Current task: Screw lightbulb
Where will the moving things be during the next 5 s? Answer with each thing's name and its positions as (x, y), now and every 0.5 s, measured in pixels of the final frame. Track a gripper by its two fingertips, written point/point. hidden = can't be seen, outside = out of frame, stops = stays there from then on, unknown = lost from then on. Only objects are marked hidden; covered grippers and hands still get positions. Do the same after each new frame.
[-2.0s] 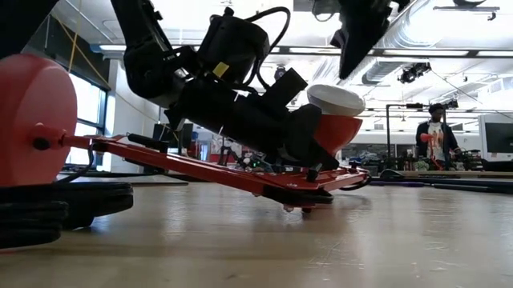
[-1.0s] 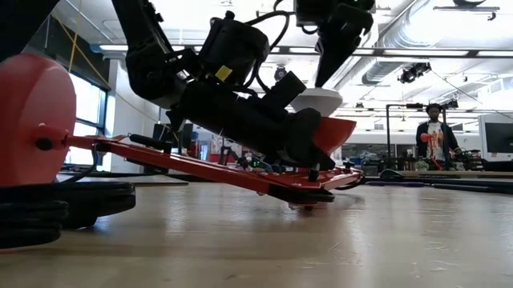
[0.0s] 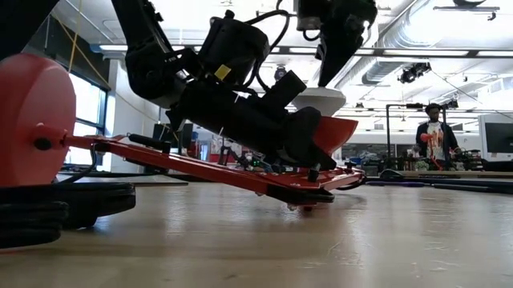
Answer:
white light bulb: (320, 110) (317, 110) (326, 110) (332, 110) (331, 110) (330, 110) (328, 110) (323, 110) (318, 110) stops
robot's right gripper: (322, 89)/(322, 89) (314, 89)/(314, 89) (305, 81)/(305, 81) (315, 54)/(315, 54) (355, 64)/(355, 64) (351, 70)/(351, 70) (334, 81)/(334, 81) (334, 91)/(334, 91) (326, 92)/(326, 92) (317, 94)/(317, 94) (315, 97)/(315, 97)

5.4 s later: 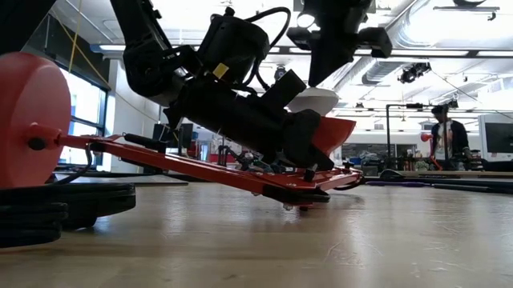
robot's right gripper: (312, 89)/(312, 89) (315, 88)/(315, 88) (319, 87)/(319, 87) (319, 89)/(319, 89) (301, 94)/(301, 94) (308, 62)/(308, 62) (316, 71)/(316, 71) (298, 39)/(296, 39) (340, 49)/(317, 53) (331, 63)/(310, 66) (335, 69)/(312, 72)

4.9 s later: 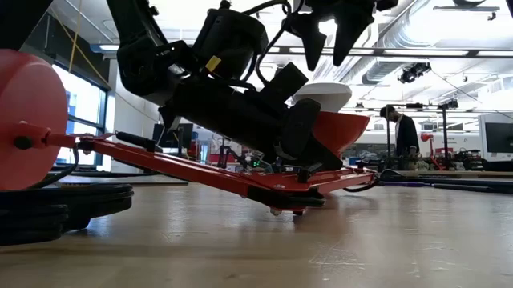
robot's right gripper: (336, 65)/(313, 70) (333, 73)/(310, 76) (335, 86)/(312, 88) (334, 87)/(317, 90) (325, 87)/(317, 91) (308, 96)/(313, 101) (300, 91)/(317, 100) (328, 62)/(326, 67) (325, 54)/(306, 61) (270, 10)/(256, 15) (343, 21)/(308, 34)

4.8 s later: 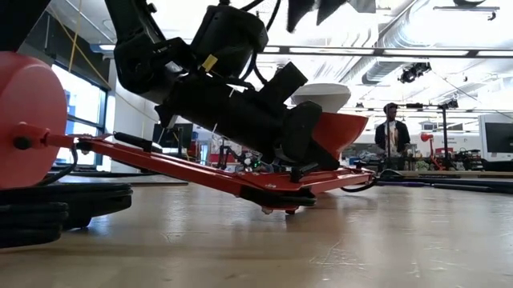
red desk lamp: (172, 149) (172, 149) (169, 149) (178, 149) (180, 150) stops
robot's right gripper: (314, 26)/(289, 31) (339, 14)/(305, 35) (357, 35)/(322, 42) (364, 54)/(323, 57) (351, 82)/(309, 74) (356, 79)/(319, 73) (340, 69)/(316, 72) (336, 86)/(313, 87) (337, 98)/(314, 98) (334, 101)/(316, 101) (334, 110)/(319, 109)

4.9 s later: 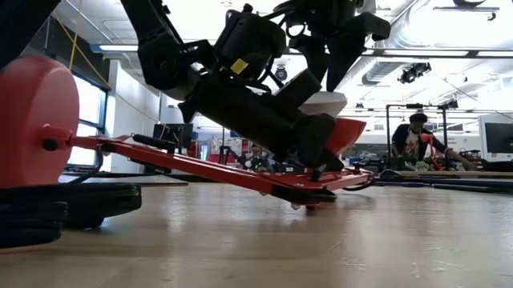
white light bulb: (321, 113) (323, 114) (324, 114) (323, 112) (323, 109) (322, 106) (322, 106) (322, 106) (328, 107) (323, 34) hidden
red desk lamp: (182, 150) (186, 150) (190, 150) (186, 150) (181, 150) (175, 150) (174, 150) (174, 150) (177, 147) (207, 116) (292, 93)
black bundled power cord: (57, 214) (58, 214) (60, 214) (58, 215) (54, 215) (51, 215) (50, 215) (50, 215) (52, 214) (72, 219) (187, 215)
robot's left gripper: (338, 171)/(338, 171) (340, 169)/(340, 169) (341, 173)/(341, 173) (333, 150)/(333, 150) (286, 114)/(286, 114) (252, 94)/(252, 93) (248, 120)/(259, 108) (247, 121)/(259, 110) (247, 113)/(259, 102) (238, 42)/(245, 29) outside
robot's right gripper: (333, 109)/(319, 109) (325, 111)/(322, 111) (322, 115)/(322, 115) (326, 67)/(326, 67) (368, 51)/(371, 57) (398, 96)/(417, 128) (368, 106)/(384, 136) (357, 115)/(370, 138) (355, 121)/(357, 125) (338, 49)/(340, 52) outside

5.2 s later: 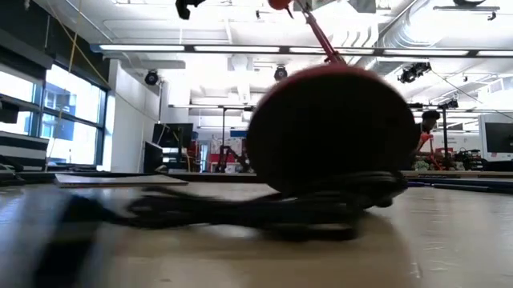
red desk lamp: (325, 84) (313, 88) (312, 92) (313, 94) (314, 94) (314, 94) (315, 92) (321, 89) (320, 90) (316, 93) (316, 92)
black bundled power cord: (232, 213) (319, 198) (325, 194) stops
robot's left gripper: outside outside outside outside outside outside outside outside (198, 45)/(202, 37) (197, 70)/(197, 70) (218, 68)/(218, 68)
robot's right gripper: outside outside outside outside outside outside outside outside (396, 2)/(396, 14) (374, 44)/(374, 47) (371, 47)/(371, 47)

